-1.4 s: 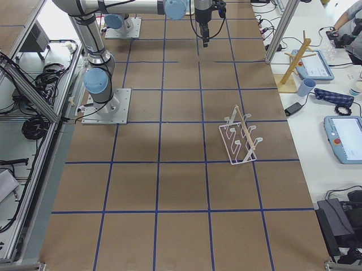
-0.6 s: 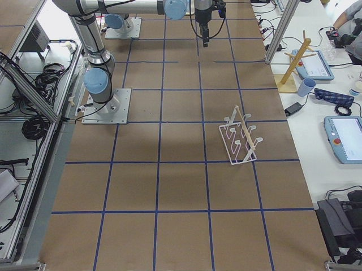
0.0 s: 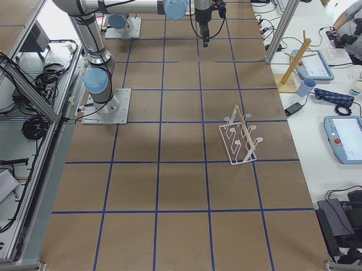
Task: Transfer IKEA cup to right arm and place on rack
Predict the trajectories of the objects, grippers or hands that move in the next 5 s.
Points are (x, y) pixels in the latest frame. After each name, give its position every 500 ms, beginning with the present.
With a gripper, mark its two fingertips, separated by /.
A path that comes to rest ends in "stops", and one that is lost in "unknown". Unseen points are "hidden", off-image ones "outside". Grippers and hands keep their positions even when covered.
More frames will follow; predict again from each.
robot's left gripper: outside outside outside outside outside outside/(189, 1) (192, 0)/(188, 4) (189, 3)/(188, 4) outside outside (205, 8)/(205, 8)

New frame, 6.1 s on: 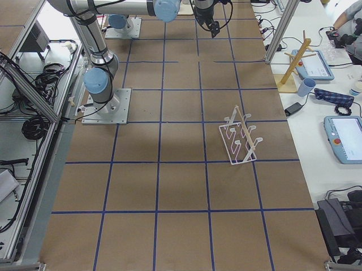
robot's left gripper: (199, 7)/(200, 7) (192, 3)/(192, 2) (187, 1)/(187, 1) (185, 1)/(185, 1) (181, 1)/(181, 1) (179, 2)/(180, 1) (180, 1)/(180, 0) outside outside (178, 0)/outside (178, 4)/outside
robot's right gripper: (203, 26)/(214, 37) outside/(212, 9) outside outside outside outside outside outside stops

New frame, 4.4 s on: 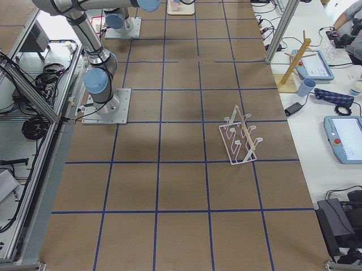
light blue cup: hidden hidden hidden hidden (196, 55) (209, 87) (219, 111) (223, 116) (224, 116) (226, 117) (227, 118)
robot's left gripper: outside (178, 4)/outside (178, 7)/outside (185, 8)/outside (190, 3)/(193, 2) outside/(192, 2) outside/(189, 3) stops
robot's right gripper: outside outside (174, 1)/(187, 4) (181, 21)/(194, 25) (191, 59)/(205, 61) (203, 96)/(217, 99) (213, 114)/(228, 115) (215, 117)/(229, 119) (218, 116)/(232, 118) (221, 117)/(234, 119) (220, 118)/(235, 120)

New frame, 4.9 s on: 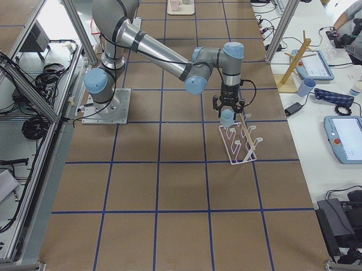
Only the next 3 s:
robot's right gripper: (220, 118)/(234, 120) (219, 116)/(238, 119) (229, 98)/(248, 100) (222, 59)/(239, 62) (212, 38)/(219, 47) (207, 37)/(207, 48) (205, 38)/(204, 49)

